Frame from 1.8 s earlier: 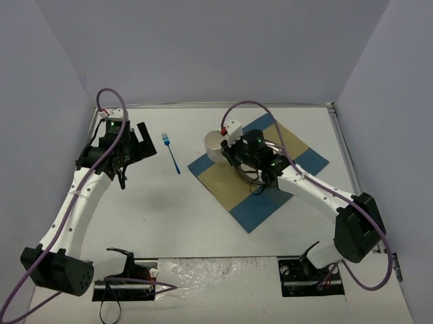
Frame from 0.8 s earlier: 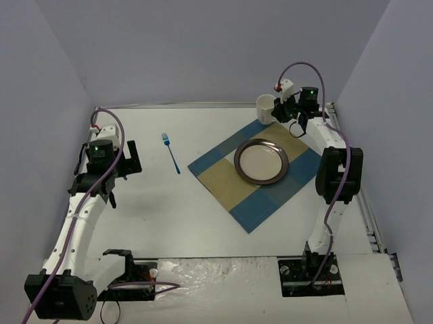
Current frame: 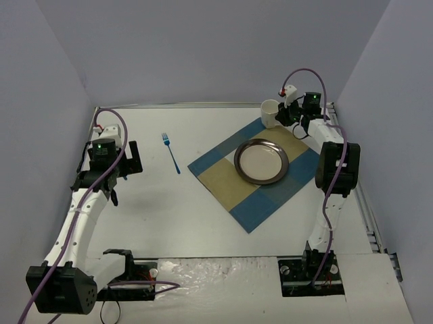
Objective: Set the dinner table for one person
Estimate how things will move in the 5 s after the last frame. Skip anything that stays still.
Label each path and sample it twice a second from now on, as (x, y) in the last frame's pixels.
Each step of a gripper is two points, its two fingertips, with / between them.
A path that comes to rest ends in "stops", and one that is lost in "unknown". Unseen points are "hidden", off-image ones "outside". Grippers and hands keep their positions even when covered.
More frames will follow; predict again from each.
blue fork: (170, 151) (170, 151) (170, 151) (170, 151) (170, 151) (170, 151) (170, 151) (170, 151) (171, 156) (193, 170) (221, 183)
robot's left gripper: (110, 167)/(137, 162) (110, 168)/(138, 163) (111, 168)/(138, 164) (110, 169)/(137, 164) (102, 178)/(127, 167) (129, 159)/(151, 150) (155, 152)/(168, 147) (165, 153)/(172, 150) (167, 153)/(169, 152) (188, 160)/(189, 159) (220, 182)/(221, 181)
robot's right gripper: (277, 117)/(279, 115) (276, 116)/(279, 114) (274, 117)/(283, 110) (274, 109)/(293, 98) (247, 121)/(271, 113) (240, 150)/(264, 144) (245, 162)/(268, 156) (245, 165)/(268, 159) (247, 166)/(270, 159) (250, 167)/(274, 159) (263, 168)/(288, 162)

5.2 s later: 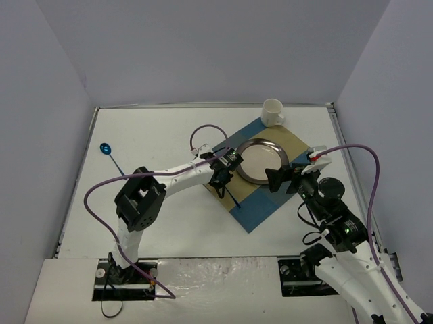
blue fork: (226, 188) (232, 190) stops
robot's left gripper: (221, 183)/(223, 182) (226, 185)/(228, 184) (229, 188)/(230, 186) (229, 190)/(232, 187) (217, 186)/(226, 179) (121, 165)/(140, 150) (93, 161)/(108, 147) (90, 150)/(100, 143) (95, 150)/(104, 145) (100, 148)/(106, 144) (106, 148)/(108, 146)
robot's right gripper: (266, 169)/(291, 164) (266, 170)/(292, 165) (267, 171)/(293, 165) (268, 171)/(293, 165) (267, 171)/(293, 165) (259, 176)/(282, 167) (248, 177)/(269, 165) (243, 183)/(262, 169) (240, 183)/(259, 168) stops

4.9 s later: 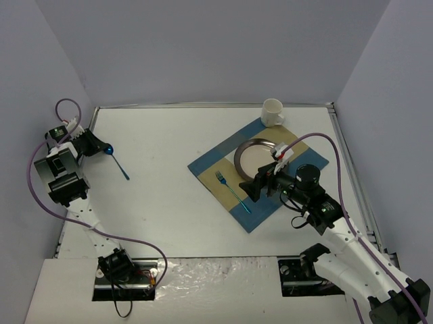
blue spoon: (115, 160) (124, 161) (152, 143) (180, 148) (194, 158) (193, 158) (193, 158) (193, 158) (203, 160) (245, 154) (282, 149)
robot's left gripper: (105, 148)/(108, 146) (110, 150)/(111, 149) (131, 122)/(132, 121) (171, 126)/(173, 127) (179, 135)/(180, 135) (178, 135)/(180, 135) (178, 135)/(180, 135) (178, 135)/(180, 135) (174, 135)/(185, 137) (159, 135)/(181, 139) (132, 133)/(160, 136)
robot's right gripper: (240, 184)/(257, 169) (240, 184)/(258, 169) (231, 175)/(249, 161) (199, 166)/(214, 154) (188, 152)/(198, 145) (186, 154)/(192, 149) (186, 154)/(191, 150) (186, 155)/(189, 153) (196, 155)/(197, 153) (235, 151)/(236, 150) (281, 144)/(283, 143)

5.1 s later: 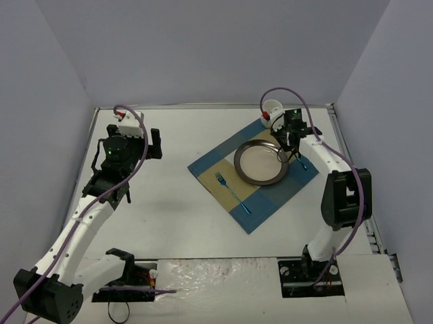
robot's left gripper: (131, 135)/(159, 137) (123, 137)/(152, 138) (122, 138)/(150, 139) (123, 138)/(151, 140) (124, 138)/(152, 140) (124, 138)/(152, 140) (124, 138)/(152, 140) (123, 138)/(151, 139) (119, 131)/(148, 132) (102, 163)/(134, 163) (99, 184)/(130, 182)
robot's right gripper: (285, 144)/(287, 143) (294, 147)/(295, 146) (292, 146)/(293, 145) (292, 143)/(293, 143) (290, 144)/(291, 143) (290, 144)/(291, 143) (289, 144)/(292, 141) (294, 123)/(311, 112) (331, 122)/(371, 122) (337, 162)/(375, 167) (340, 173)/(375, 183)

